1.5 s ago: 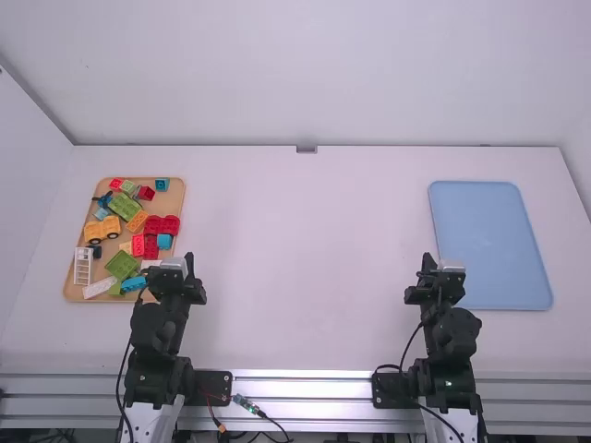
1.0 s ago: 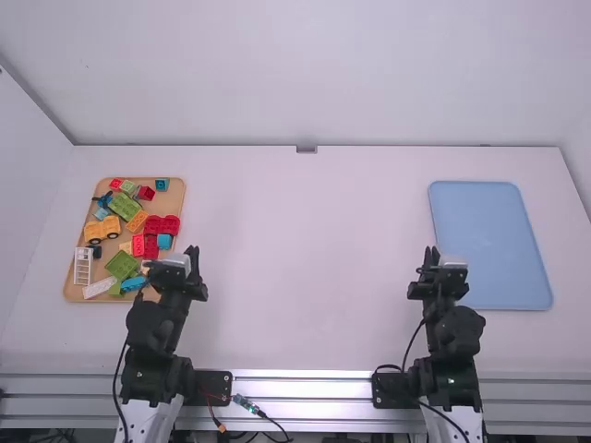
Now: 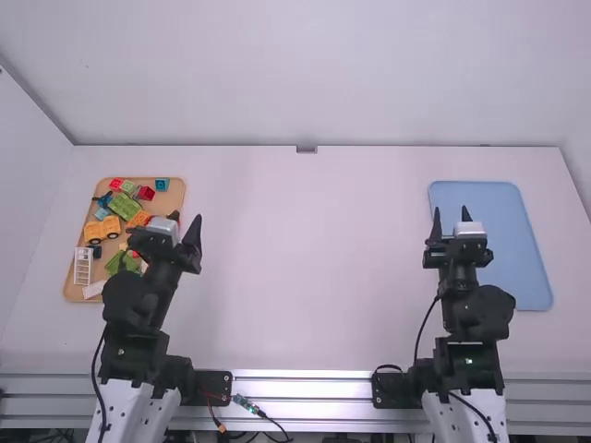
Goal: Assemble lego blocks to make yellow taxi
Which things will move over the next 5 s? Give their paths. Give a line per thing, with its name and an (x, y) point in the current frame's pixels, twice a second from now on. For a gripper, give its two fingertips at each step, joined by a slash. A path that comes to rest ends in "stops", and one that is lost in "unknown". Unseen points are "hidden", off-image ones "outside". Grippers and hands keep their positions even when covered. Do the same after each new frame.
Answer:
robot's left gripper: (179, 212)/(199, 216) (161, 173)/(195, 176) (163, 173)/(203, 167) (172, 187)/(212, 178) (166, 200)/(202, 184) (154, 207)/(186, 185) (118, 216)/(136, 183) (102, 234)/(106, 204) (107, 238)/(109, 210) (106, 236)/(107, 208) (109, 243)/(109, 210)
robot's right gripper: (438, 208)/(461, 207) (430, 177)/(469, 174) (412, 162)/(463, 158) (406, 154)/(455, 150) (395, 162)/(439, 158) (387, 169)/(428, 160) stops

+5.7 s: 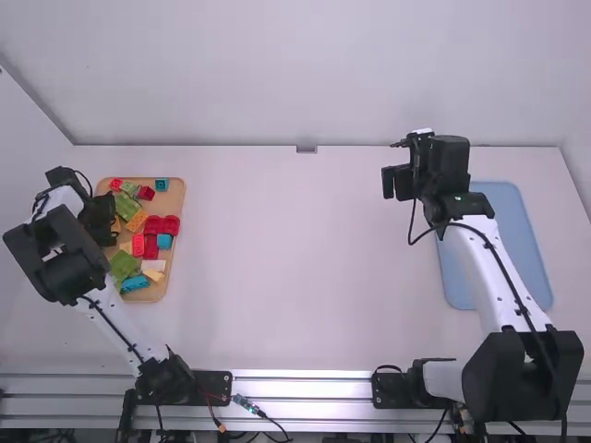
yellow-orange wheeled car base: (102, 229) (101, 230) (101, 230) (101, 231) (102, 231) (102, 231) (108, 206) (177, 185) (264, 209) (293, 264) (290, 271)
robot's left gripper: (113, 244)/(112, 213) (112, 243)/(111, 220) (109, 244)/(109, 213) (107, 240)/(109, 220) (107, 238)/(108, 221) (110, 241)/(111, 224) (103, 228)/(109, 211) (169, 174)/(187, 167) (258, 212)/(271, 224) (284, 259)/(283, 277) (282, 256)/(283, 288)

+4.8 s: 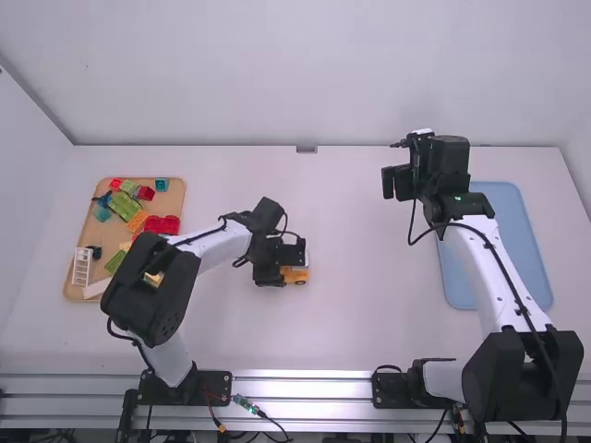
robot's left gripper: (281, 261)/(282, 285) (278, 258)/(279, 291) (233, 182)/(252, 216) (121, 205)/(160, 197) (139, 253)/(163, 224) (148, 279)/(160, 257) (148, 285)/(160, 264) (148, 285)/(158, 268) (149, 287)/(160, 270) (154, 289)/(163, 274) (155, 284)/(160, 275)
robot's right gripper: (383, 172)/(424, 163) (383, 172)/(424, 163) (383, 172)/(424, 163) (383, 172)/(424, 163) (379, 173)/(420, 163) (371, 174)/(411, 163) stops

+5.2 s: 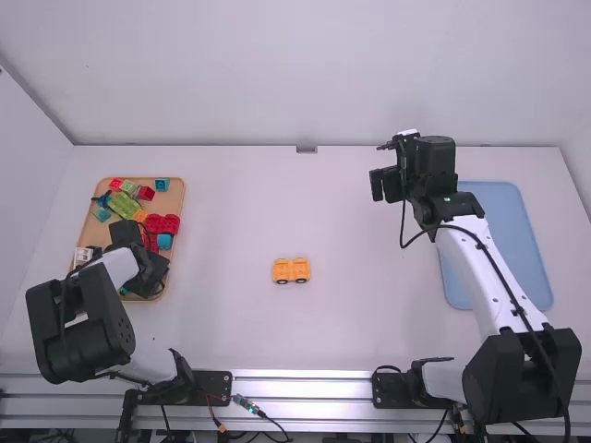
pale yellow curved brick: hidden hidden hidden (202, 209) (254, 213) hidden hidden hidden hidden hidden hidden
robot's left gripper: (155, 284)/(160, 276) (156, 283)/(159, 279) (153, 260)/(157, 255) (208, 209)/(213, 209) (270, 216)/(274, 221) (280, 206)/(284, 211) (289, 206)/(293, 210) (300, 208)/(304, 213) (301, 207)/(305, 212) (304, 204)/(308, 209) (305, 203)/(309, 208)
robot's right gripper: (371, 174)/(411, 163) (367, 175)/(407, 164) (355, 175)/(393, 160) (333, 183)/(357, 164) (308, 191)/(320, 182) (300, 201)/(312, 194) (299, 207)/(312, 196) (297, 209)/(307, 200) (297, 209)/(306, 200) (300, 205)/(306, 200) (302, 203)/(307, 199)

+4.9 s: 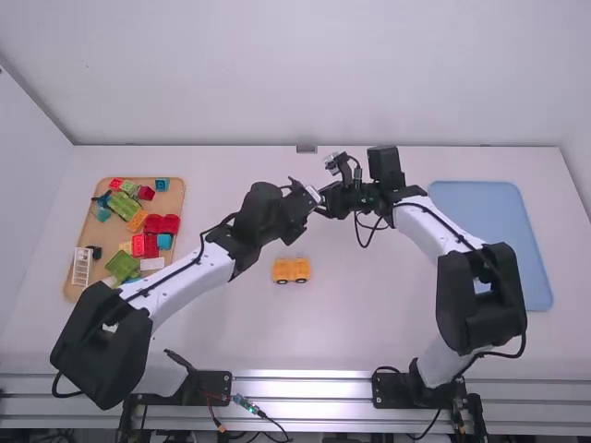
pale yellow curved brick: hidden hidden (319, 197) (322, 197) (324, 197) (320, 200) (317, 206) (315, 211) (308, 214) (306, 214) (309, 223)
robot's left gripper: (305, 203)/(309, 208) (297, 189)/(322, 220) (284, 188)/(311, 218) (281, 184)/(306, 216) (279, 187)/(290, 223) (284, 187)/(294, 224) (287, 194)/(295, 231) (296, 195)/(297, 232) (306, 199)/(306, 232) (305, 205)/(309, 232) (304, 210)/(307, 239)
robot's right gripper: (302, 203)/(307, 199) (296, 207)/(301, 203) (320, 192)/(325, 190) (331, 189)/(335, 186) (324, 198)/(327, 190) (322, 198)/(325, 190) (317, 210)/(318, 201) (315, 214)/(315, 204) (308, 218)/(308, 208) (307, 216)/(308, 207) (310, 229)/(312, 221)

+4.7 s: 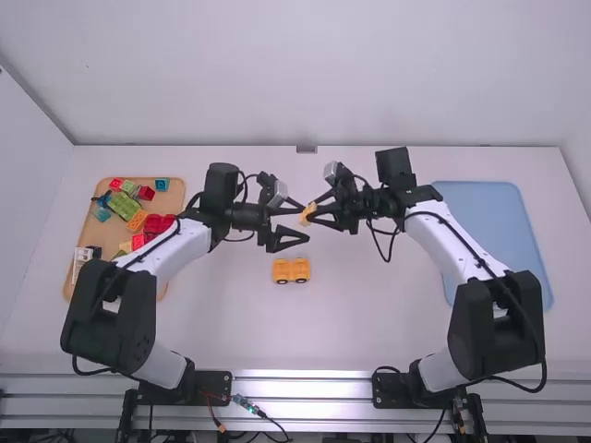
pale yellow curved brick: (307, 214) (309, 229) (307, 232) (307, 232) (308, 231) (309, 230) (310, 230) (311, 226) (315, 217) (317, 210) (315, 209)
robot's left gripper: (305, 209)/(309, 237) (305, 212)/(307, 242) (307, 219)/(306, 245) (312, 228)/(311, 250) (312, 229)/(312, 245) (312, 230)/(312, 244) (312, 232)/(312, 242) (312, 230)/(312, 240) (316, 216)/(317, 226) (320, 209)/(320, 219) (317, 208)/(318, 217)
robot's right gripper: (307, 216)/(309, 207) (309, 233)/(310, 223) (306, 236)/(306, 226) (306, 236)/(307, 225) (307, 236)/(308, 226) (309, 237)/(309, 226) (309, 236)/(310, 225) (308, 239)/(310, 210) (339, 233)/(338, 201) (325, 222)/(322, 194) (321, 217)/(319, 195)

